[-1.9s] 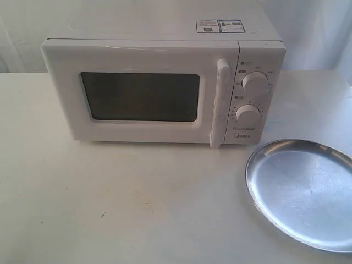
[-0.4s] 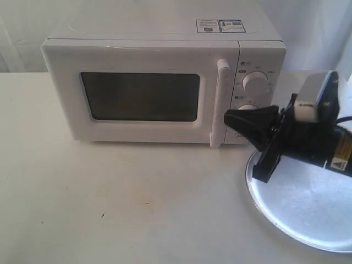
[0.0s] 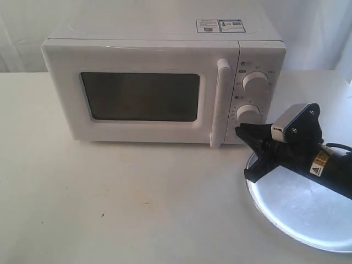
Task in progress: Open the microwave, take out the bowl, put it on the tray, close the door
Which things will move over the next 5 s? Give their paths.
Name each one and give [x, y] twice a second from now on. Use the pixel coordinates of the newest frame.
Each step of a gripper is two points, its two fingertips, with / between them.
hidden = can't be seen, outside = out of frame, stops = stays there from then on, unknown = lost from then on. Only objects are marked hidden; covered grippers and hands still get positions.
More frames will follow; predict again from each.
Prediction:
white microwave door: [144, 93] [144, 93] [141, 99] [137, 111] [136, 113] [128, 121] [111, 128] [41, 156] [35, 156] [31, 156] [31, 156]
cream bowl: hidden hidden hidden hidden hidden hidden hidden [150, 95] [151, 94] [146, 86] [188, 111]
robot's right gripper: [238, 129]/[241, 127] [203, 119]/[227, 94] [192, 125]/[201, 112] [205, 179]/[214, 160] [247, 147]/[247, 146] [195, 128]/[195, 128] [181, 104]/[182, 104] [138, 115]/[138, 115] [140, 99]/[152, 78] [144, 107]/[154, 89] [127, 110]/[128, 106]

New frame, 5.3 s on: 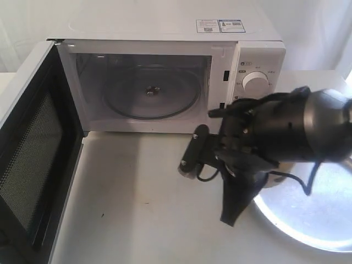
white microwave door: [31, 156] [31, 156] [31, 156] [31, 156] [55, 153] [112, 129] [141, 103] [142, 98] [144, 93] stops
cream bowl: [264, 163] [286, 152] [284, 159] [285, 166] [285, 169] hidden hidden [285, 169] stops
robot's right gripper: [238, 178]/[239, 174] [272, 179]/[274, 175] [247, 166]/[261, 144] [13, 51]/[14, 50] outside [87, 31]/[87, 31] [147, 47]/[147, 47] [197, 37]/[197, 37] [119, 46]/[119, 46] outside outside

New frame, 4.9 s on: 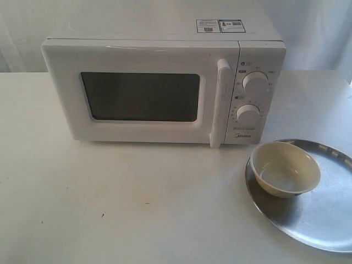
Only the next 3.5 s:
robot's right gripper: outside outside [345, 126]/[345, 126] [338, 201]/[338, 201] outside outside outside outside

